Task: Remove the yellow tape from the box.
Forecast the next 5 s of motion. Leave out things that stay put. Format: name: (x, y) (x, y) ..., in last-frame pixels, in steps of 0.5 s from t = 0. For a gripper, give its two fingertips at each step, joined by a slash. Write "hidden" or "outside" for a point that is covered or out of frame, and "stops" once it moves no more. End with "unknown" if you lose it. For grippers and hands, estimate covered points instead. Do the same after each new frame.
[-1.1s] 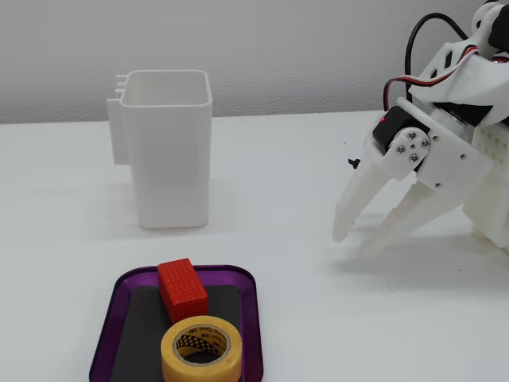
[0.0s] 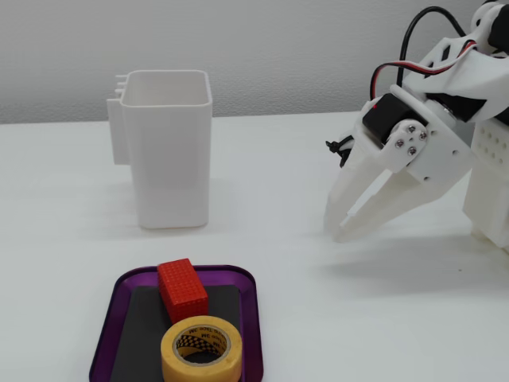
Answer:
yellow tape roll: (201, 353) (201, 353) (201, 353) (201, 353) (206, 354) (216, 357) (216, 349) (236, 266) (298, 233) (322, 277) (317, 286)
gripper: (348, 167)/(348, 167) (298, 134)/(299, 137) (262, 235)/(260, 251) (265, 293)/(268, 317) (273, 339)/(275, 367) (256, 334)/(256, 342) (252, 327)/(252, 328) (247, 219)/(247, 219) (321, 191)/(321, 192) (339, 237)/(339, 238) (339, 234)/(340, 236)

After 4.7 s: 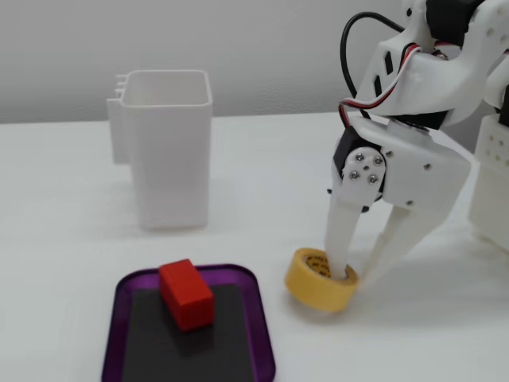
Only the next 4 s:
yellow tape roll: (321, 279) (315, 291) stops
gripper: (338, 237)/(338, 238) (337, 224)/(340, 232) (335, 149)/(340, 155) (376, 88)/(385, 90) (367, 153)/(374, 160) (379, 216)/(385, 226) (381, 215)/(381, 215) (385, 217)/(385, 217) (385, 217)/(385, 217)

